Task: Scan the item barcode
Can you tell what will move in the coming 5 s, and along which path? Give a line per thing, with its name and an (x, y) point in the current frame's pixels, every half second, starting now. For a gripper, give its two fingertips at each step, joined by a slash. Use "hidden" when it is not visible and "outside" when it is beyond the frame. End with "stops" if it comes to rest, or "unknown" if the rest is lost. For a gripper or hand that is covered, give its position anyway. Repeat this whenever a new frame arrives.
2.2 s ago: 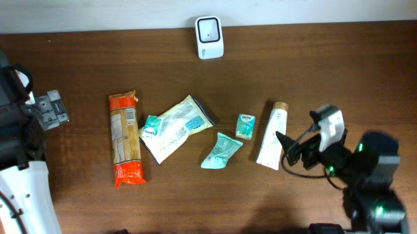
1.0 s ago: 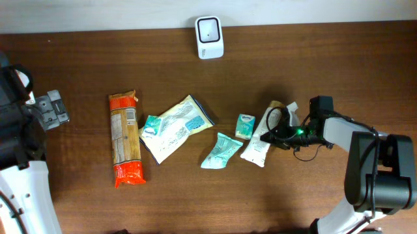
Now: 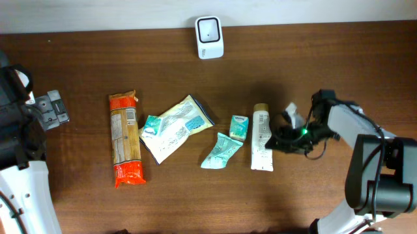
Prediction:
white tube with tan cap: (262, 138) (257, 138) (270, 123) (258, 93) (246, 67) (241, 57) (243, 58) (241, 58) (268, 66) (245, 50) (222, 33)
robot's right gripper: (267, 144)/(281, 146) (259, 149)/(261, 151) (272, 133)/(272, 133) (257, 123)/(257, 123) (237, 38)/(237, 38) (242, 48)/(248, 45) (245, 59)/(259, 58) (236, 67)/(245, 66) (267, 74)/(267, 74) (251, 70)/(251, 70) (243, 69)/(244, 69)

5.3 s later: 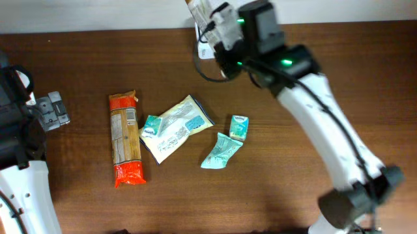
white tube with tan cap: (208, 23) (215, 30) (222, 36) (315, 68) (352, 97) (352, 124) stops
small teal tissue pack: (239, 127) (239, 127) (239, 127) (239, 127) (239, 127) (239, 127) (251, 129) (278, 128) (276, 105) hidden (262, 105)
robot's right gripper: (218, 44)/(218, 44) (223, 38)/(223, 38) (231, 44)/(231, 44) (307, 45)/(307, 45) (332, 108)/(345, 114) (238, 105)/(250, 107) (237, 134)/(251, 133) (271, 138)/(282, 137) (271, 112)/(285, 109) (274, 107)/(275, 107) (257, 107)/(267, 107)

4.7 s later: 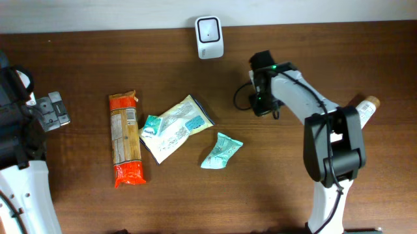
small teal tissue pack: hidden (262, 105) (263, 109) hidden hidden (255, 116) (249, 103) (245, 57) hidden (216, 18) hidden
robot's right gripper: (264, 111)/(267, 110) (268, 104)/(278, 107) (268, 111)/(269, 111) (259, 114)/(265, 112) (248, 118)/(263, 111) (257, 115)/(268, 114) (245, 120)/(245, 120) (251, 62)/(251, 62) (207, 20)/(207, 20) (217, 20)/(217, 20) (217, 32)/(217, 32)

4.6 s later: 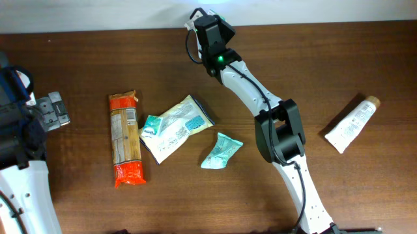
small teal tissue pack: (216, 18) hidden hidden (328, 109) (327, 112) (326, 116) (324, 120) stops
teal wipes pouch: (221, 151) (221, 151) (221, 151) (221, 151) (221, 154) (222, 157) (222, 160) (235, 87) (231, 45) (219, 23) (223, 22)
robot's right gripper: (220, 23)/(220, 23) (217, 32)/(218, 32) (234, 29)/(234, 28) (326, 109)/(335, 112) (244, 102)/(268, 99) (218, 148)/(232, 140) (223, 153)/(224, 153) (239, 75)/(240, 74) (254, 44)/(254, 44) outside (210, 13)/(210, 13)

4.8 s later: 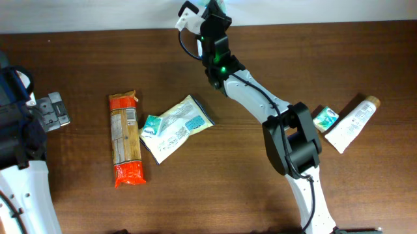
teal wipes pouch: (214, 10) (236, 41) (258, 73) (308, 95) (323, 97) (331, 98) stops
robot's right gripper: (212, 5)/(212, 4) (209, 13)/(209, 13) (242, 23)/(243, 22) (327, 88)/(327, 88) (319, 87)/(328, 91) (143, 98)/(168, 85) (152, 124)/(166, 121) (160, 123)/(160, 123) (148, 125)/(163, 123) (149, 127)/(159, 126) (160, 128)/(160, 128)

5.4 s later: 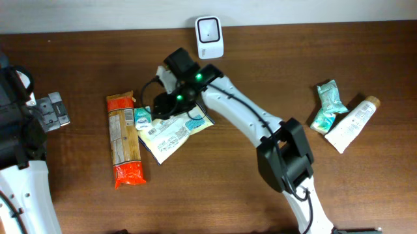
small teal tissue pack: (143, 118) (143, 118) (144, 124) (170, 80) (206, 62) hidden (266, 67) (273, 71) (273, 71) (264, 78) (251, 88)
robot's right gripper: (154, 116)/(167, 112) (144, 117)/(153, 113) (151, 126)/(151, 126) (184, 79)/(184, 79) (212, 66)/(212, 66) (212, 3)/(213, 3) (220, 26)/(220, 26) (283, 60)/(294, 64) (273, 72)/(282, 76) (266, 84)/(266, 84) (254, 88)/(254, 88)

